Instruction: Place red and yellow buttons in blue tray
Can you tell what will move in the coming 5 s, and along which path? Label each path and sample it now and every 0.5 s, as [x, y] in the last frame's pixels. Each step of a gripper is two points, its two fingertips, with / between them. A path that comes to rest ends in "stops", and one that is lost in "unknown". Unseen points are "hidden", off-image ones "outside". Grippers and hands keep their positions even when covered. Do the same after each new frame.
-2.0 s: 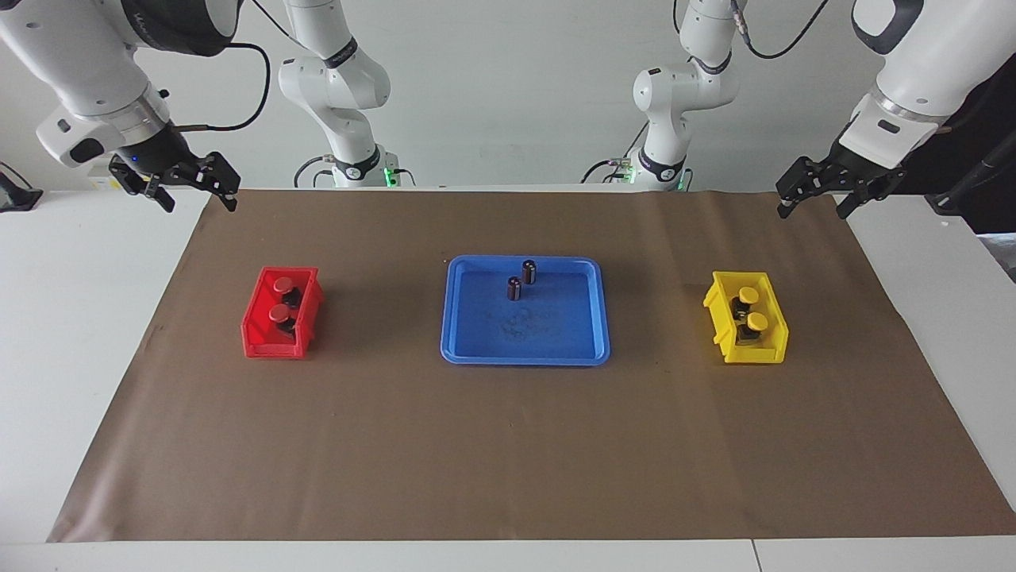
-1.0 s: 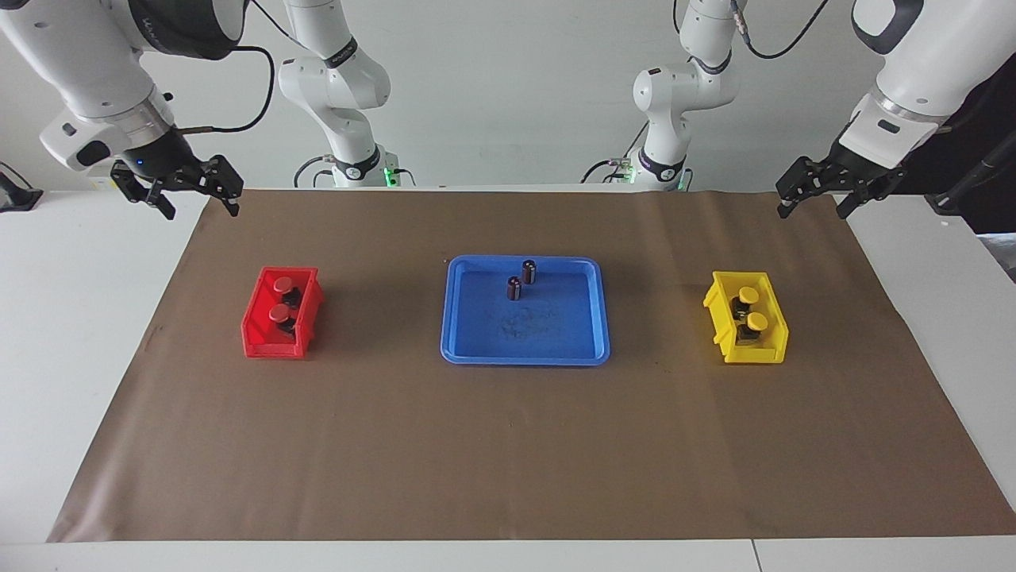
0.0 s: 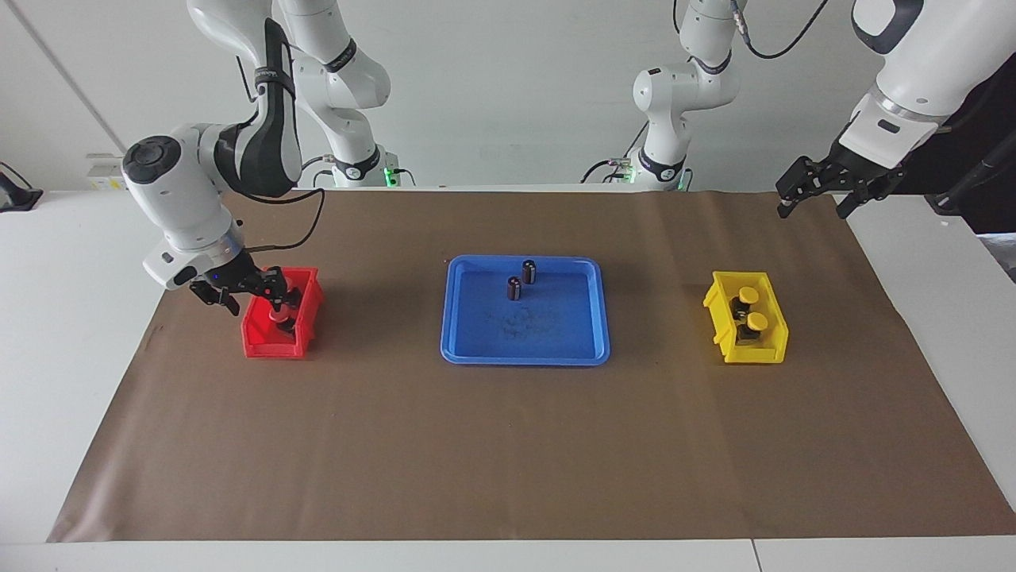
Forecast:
red push button: [283, 319] [283, 319] [283, 319] [283, 319] [283, 318] [290, 303] [393, 301] [477, 312] [505, 321] stops
robot's left gripper: [786, 214]/[841, 214] [786, 214]/[841, 214] [786, 214]/[841, 214] [796, 214]/[850, 213] [796, 215]/[850, 213] [806, 219]/[860, 216] [785, 286]/[826, 282] [758, 314]/[789, 311] [746, 320]/[776, 318] [742, 327]/[770, 325] [762, 323]/[780, 322]
robot's right gripper: [236, 312]/[275, 309] [250, 317]/[284, 316] [257, 319]/[289, 318] [261, 320]/[291, 319] [268, 320]/[289, 319] [247, 292]/[270, 290] [386, 297]/[410, 297] [498, 315]/[519, 317] [500, 321]/[520, 323] [480, 313]/[520, 317] [308, 274]/[352, 272]

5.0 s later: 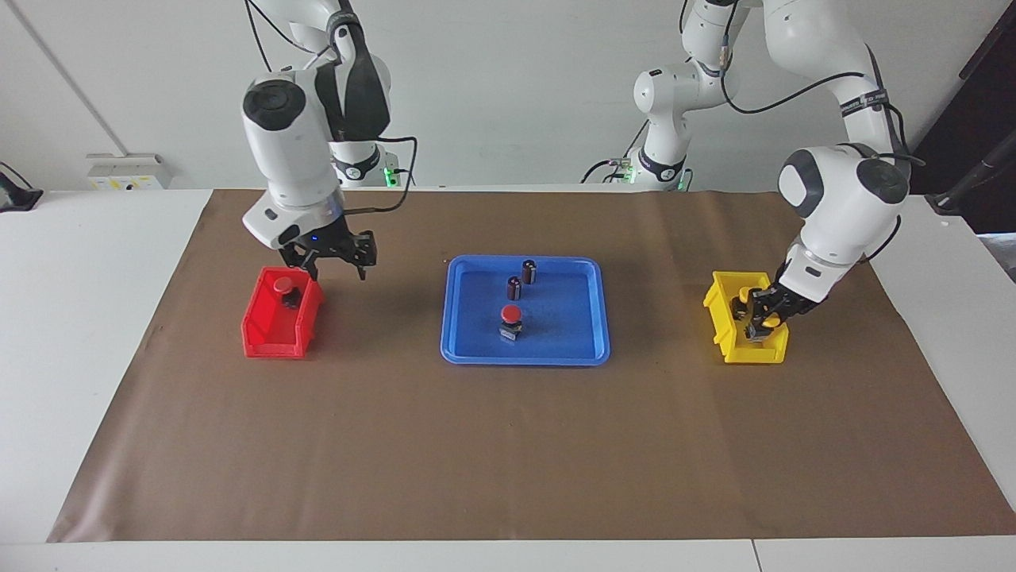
red push button: [287, 292] [287, 292] [287, 292] [287, 292] [287, 292] [285, 291] [296, 285] [435, 309] [470, 321] stops
yellow push button: [762, 326] [665, 321] [589, 317] [548, 315] stops
robot's left gripper: [757, 326]/[776, 324] [687, 321]/[706, 317] [548, 309]/[566, 304] [538, 320]/[558, 315] [555, 307]/[599, 296] [709, 259]/[763, 259] [777, 255]/[831, 256] [746, 284]/[787, 284] [739, 290]/[773, 290] [732, 294]/[764, 295] [742, 300]/[760, 300]
robot's right gripper: [318, 278]/[362, 277] [252, 273]/[290, 269] [263, 293]/[297, 289] [269, 293]/[301, 289] [269, 292]/[298, 288] [278, 291]/[297, 289] [267, 278]/[289, 274] [433, 306]/[454, 305] [461, 318]/[481, 318] [449, 317]/[487, 316] [357, 294]/[407, 302]

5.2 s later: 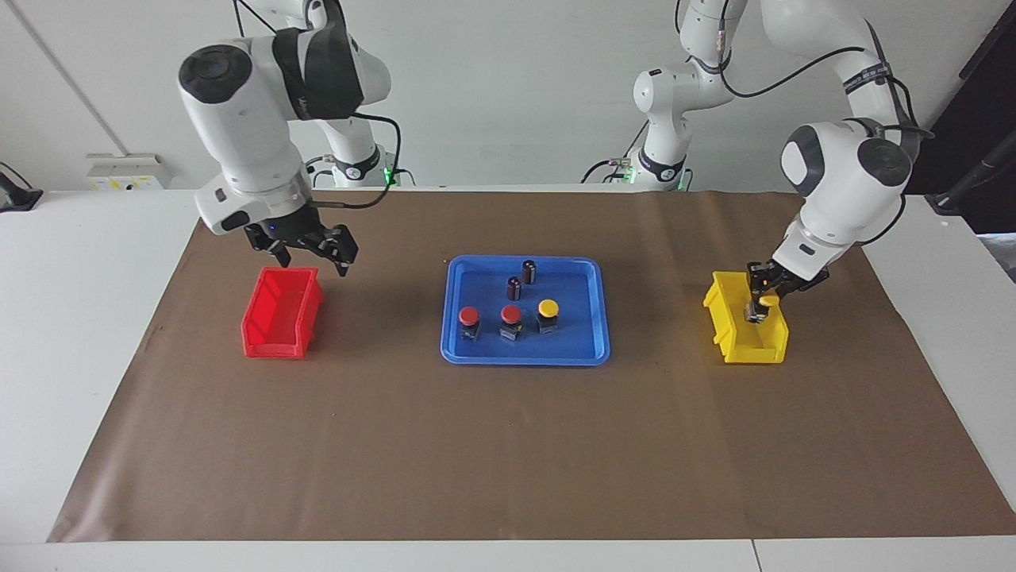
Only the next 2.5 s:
yellow push button: [762, 307] [659, 311] [592, 309] [579, 313] stops
robot's left gripper: [757, 299]/[776, 299] [648, 305]/[668, 301] [578, 304]/[596, 301] [570, 310]/[591, 306] [606, 293]/[653, 287] [718, 247]/[772, 245]
robot's right gripper: [288, 264]/[341, 272] [163, 209]/[220, 213] [178, 214]/[235, 216] stops

